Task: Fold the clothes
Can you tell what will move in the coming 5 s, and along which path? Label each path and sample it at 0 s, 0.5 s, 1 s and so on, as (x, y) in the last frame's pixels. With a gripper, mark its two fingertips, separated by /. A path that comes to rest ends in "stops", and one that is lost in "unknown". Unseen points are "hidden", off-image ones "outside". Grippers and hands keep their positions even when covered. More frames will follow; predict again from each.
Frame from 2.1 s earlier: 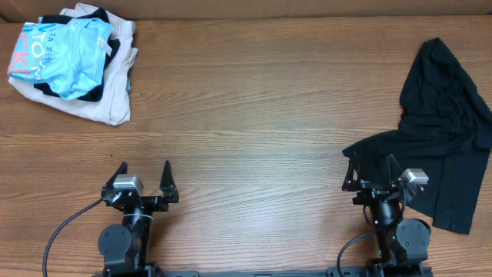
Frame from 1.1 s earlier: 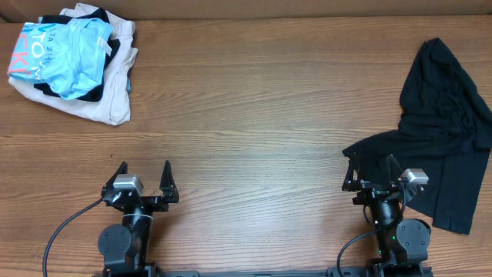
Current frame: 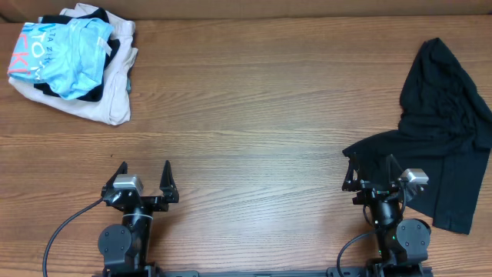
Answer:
black t-shirt: (438, 136) (438, 136) (438, 136) (438, 136) (438, 136) (438, 136) (438, 136) (438, 136) (438, 136) (438, 136) (394, 145)
robot's left gripper: (127, 164)/(167, 162) (127, 164)/(167, 162) (127, 164)/(167, 162) (127, 164)/(167, 162) (139, 161)/(177, 164) (123, 151)/(168, 156) (121, 122)/(165, 123) (138, 126)/(175, 123) (138, 126)/(175, 123) (138, 125)/(175, 123) (136, 113)/(173, 112)
robot's right gripper: (354, 154)/(388, 157) (354, 154)/(388, 157) (354, 154)/(388, 157) (355, 154)/(389, 157) (360, 151)/(395, 155) (394, 139)/(441, 143) (378, 88)/(425, 99) (358, 104)/(388, 116) (349, 132)/(372, 144) (348, 143)/(364, 152) (318, 152)/(318, 152)

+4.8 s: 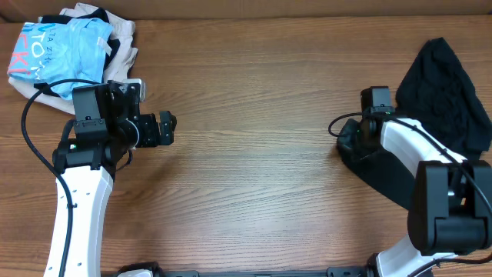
black t-shirt: (431, 136) (351, 156) (298, 169) (298, 169) (298, 169) (295, 167) (273, 159) (258, 154) (260, 152) (262, 150) (288, 139)
robot's left gripper: (137, 122)/(175, 120) (130, 109)/(168, 108) (119, 103)/(159, 103) (205, 92)/(236, 108) (243, 100)/(271, 114) (225, 98)/(253, 110) (138, 118)/(170, 118) (134, 116)/(167, 113) (135, 116)/(168, 114) (136, 112)/(169, 112) (138, 109)/(168, 109)
robot's right gripper: (347, 146)/(347, 146) (262, 166)/(262, 166) (237, 212)/(250, 207) (314, 126)/(349, 135) (336, 120)/(371, 133) (338, 121)/(375, 135) (322, 124)/(356, 135) (298, 133)/(320, 137) (304, 154)/(306, 154) (353, 99)/(353, 99) (389, 35)/(389, 35)

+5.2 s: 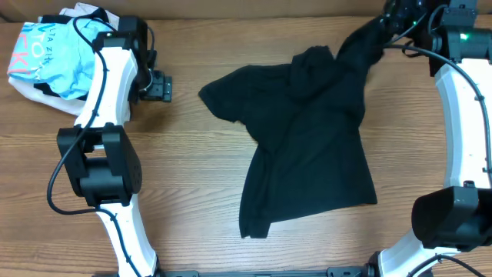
black t-shirt: (304, 132) (306, 135) (306, 135) (307, 135) (331, 140) (339, 142) (318, 140) (296, 139) (279, 138) stops
robot's left gripper: (134, 99)/(167, 100) (129, 86)/(165, 86) (149, 73)/(183, 75) (170, 65)/(204, 72) (180, 85)/(211, 93) (196, 94)/(224, 104) (202, 104)/(222, 111) (197, 118)/(197, 118) (150, 105)/(150, 105) (152, 105)/(154, 105) (151, 107)/(154, 107)
robot's right gripper: (384, 10)/(418, 21) (343, 107)/(379, 121) (314, 158)/(346, 171) (334, 147)/(358, 172) (403, 138)/(411, 172) (414, 104)/(431, 134) (377, 98)/(400, 120) (336, 127)/(364, 141) (277, 210)/(306, 206) (251, 245)/(278, 225) (249, 242)/(277, 224)

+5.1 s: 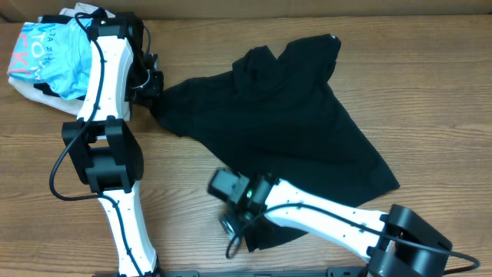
black t-shirt: (282, 138) (282, 138) (283, 138) (288, 133) (308, 116) (308, 116) (309, 116) (305, 117) (305, 117) (286, 105) (279, 109)
robot's left gripper: (151, 106)/(154, 106) (152, 105)/(154, 105) (158, 105)/(158, 105) (169, 107)/(169, 107) (206, 112)/(206, 112) (207, 108)/(208, 108) (182, 99)/(182, 99) (174, 97)/(174, 97) (174, 99)/(174, 99) (155, 77)/(155, 77) (154, 76)/(154, 76)
robot's right gripper: (236, 232)/(264, 214) (231, 180)/(256, 178) (279, 185)/(304, 187) (306, 168)/(326, 175) (346, 129)/(370, 145) (343, 136)/(374, 153) (316, 195)/(348, 206) (313, 208)/(324, 211) (317, 210)/(317, 210) (332, 169)/(332, 169) (328, 178)/(328, 178)

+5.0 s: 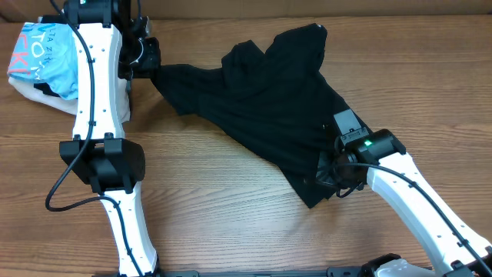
black t-shirt: (279, 109) (282, 113) (281, 115) (281, 115) (281, 114) (282, 106) (269, 92) (242, 105) (263, 84) (257, 18) (238, 45)
robot's left gripper: (154, 76)/(154, 76) (154, 76)/(154, 76) (154, 75)/(154, 75) (155, 75)/(155, 75) (155, 75)/(155, 75) (154, 75)/(154, 75) (110, 40)/(110, 40) (36, 38)/(36, 38) outside outside (106, 11)/(106, 11)
robot's right gripper: (328, 178)/(328, 178) (319, 194)/(319, 194) (311, 191)/(322, 192) (296, 188)/(321, 185) (303, 187)/(313, 185) (321, 164)/(322, 164) (411, 72)/(411, 72) (479, 75)/(479, 75) (441, 10)/(441, 10) outside (383, 20)/(383, 20)

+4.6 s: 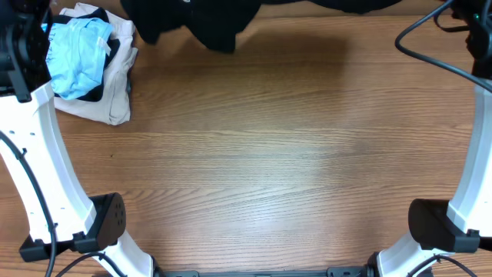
black t-shirt: (254, 4) (234, 55) (246, 65) (261, 94) (272, 115) (275, 114) (277, 112) stops
robot's left gripper: outside (114, 29)/(114, 29) (125, 57)/(125, 57) (145, 113)/(146, 113) (165, 127)/(166, 127) (168, 91)/(168, 91) (186, 86)/(187, 86) (166, 74)/(194, 72) (168, 93)/(194, 93) (193, 112)/(218, 114) (186, 118)/(215, 120)
robot's right gripper: outside (379, 28)/(380, 28) (384, 53)/(385, 53) (386, 122)/(386, 122) (367, 192)/(367, 193) (366, 163)/(366, 163) (362, 150)/(362, 150) (350, 133)/(365, 142) (336, 144)/(354, 151) (327, 165)/(345, 174) (335, 159)/(355, 172)

